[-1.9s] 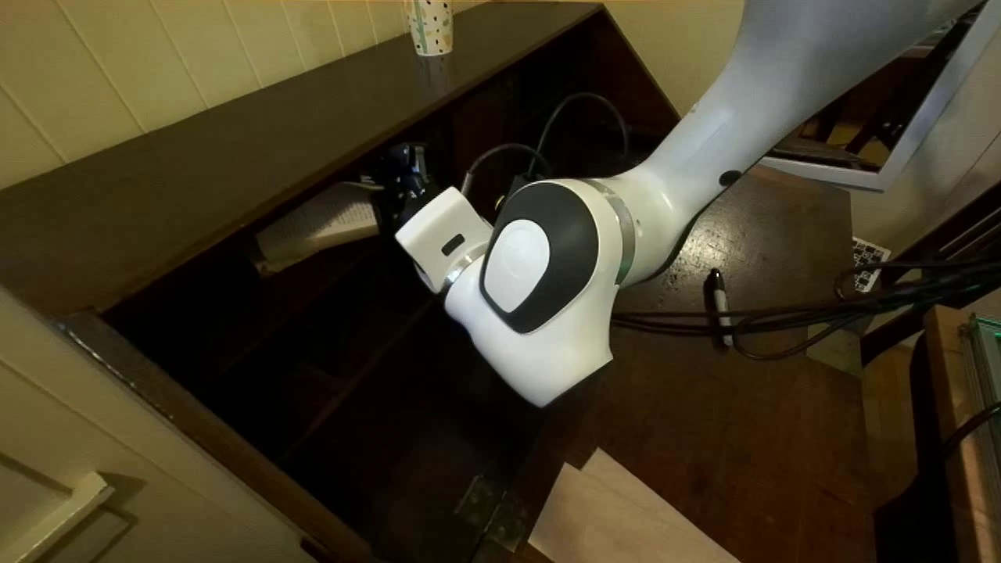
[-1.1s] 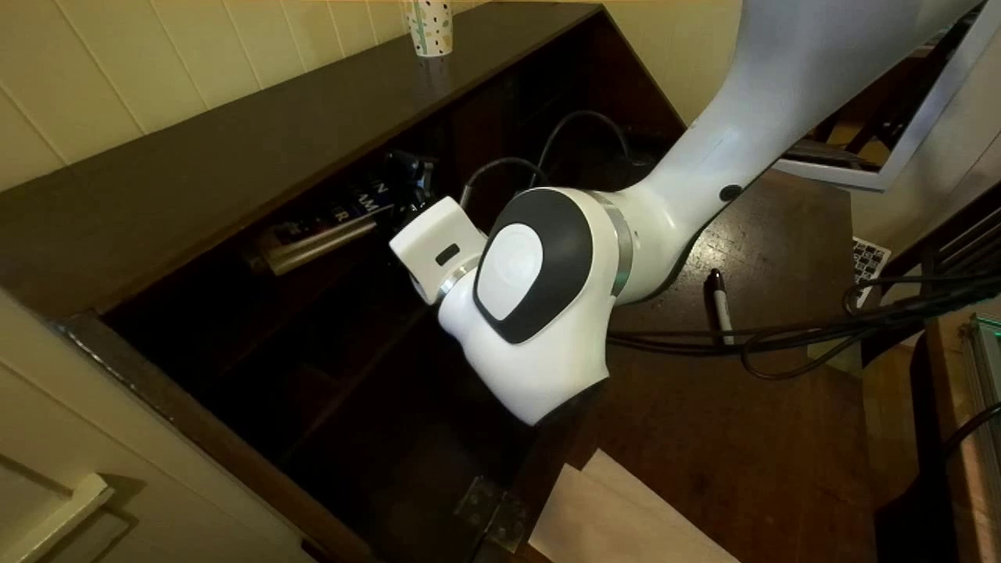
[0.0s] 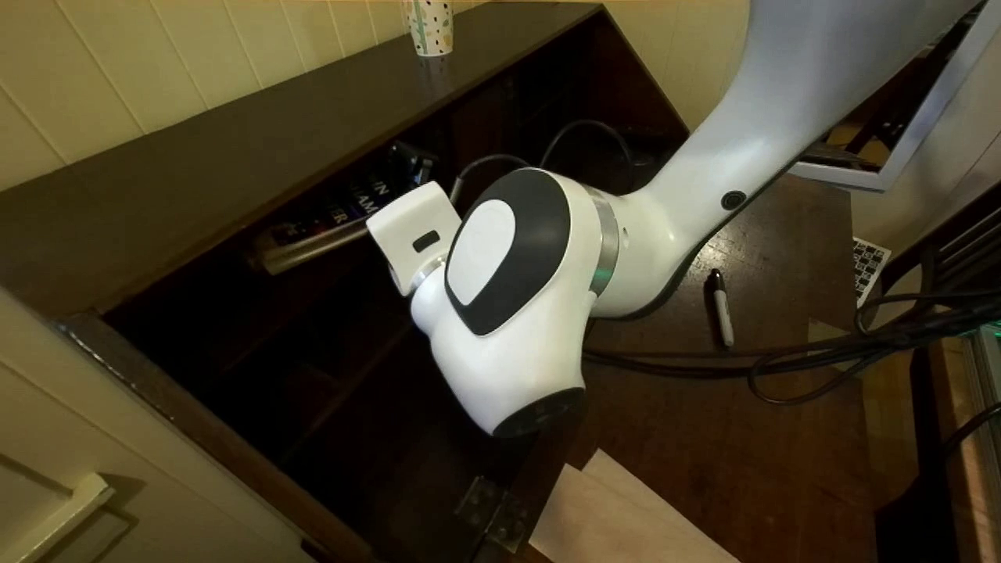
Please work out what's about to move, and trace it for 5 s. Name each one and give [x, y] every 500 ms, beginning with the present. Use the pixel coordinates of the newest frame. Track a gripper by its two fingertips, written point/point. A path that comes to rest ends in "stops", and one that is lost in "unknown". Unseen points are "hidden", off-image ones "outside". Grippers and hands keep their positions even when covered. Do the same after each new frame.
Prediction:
paperback book: [311, 217] [323, 216] [327, 218] [327, 220] [340, 221] [365, 227] [376, 233] [357, 234] [330, 241] [303, 247] [292, 246]
gripper: [383, 148]/[370, 192] [408, 149]/[391, 192] [414, 150]/[396, 193] [404, 150]/[388, 194] [436, 162]/[415, 204] [467, 145]/[446, 185] [466, 135]/[444, 173] [460, 146]/[436, 183] [436, 145]/[404, 178] [401, 148]/[368, 179] [393, 150]/[358, 177]

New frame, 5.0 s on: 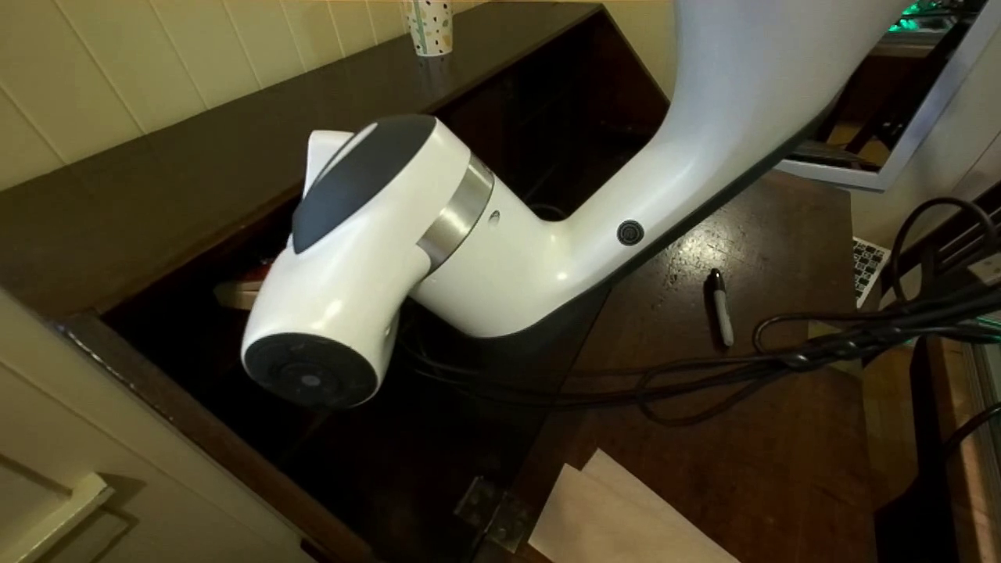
paperback book: [292, 246] [297, 249] [301, 253] [306, 257] stops
gripper: [393, 150]/[358, 177] [409, 163]/[372, 189] [420, 176]/[378, 194] [449, 200]/[406, 218] [484, 220]/[441, 241] [502, 234]/[466, 260] [527, 237]/[495, 264] [562, 261]/[535, 290] [629, 256]/[606, 287] [661, 270]/[642, 302] [687, 216]/[670, 251]

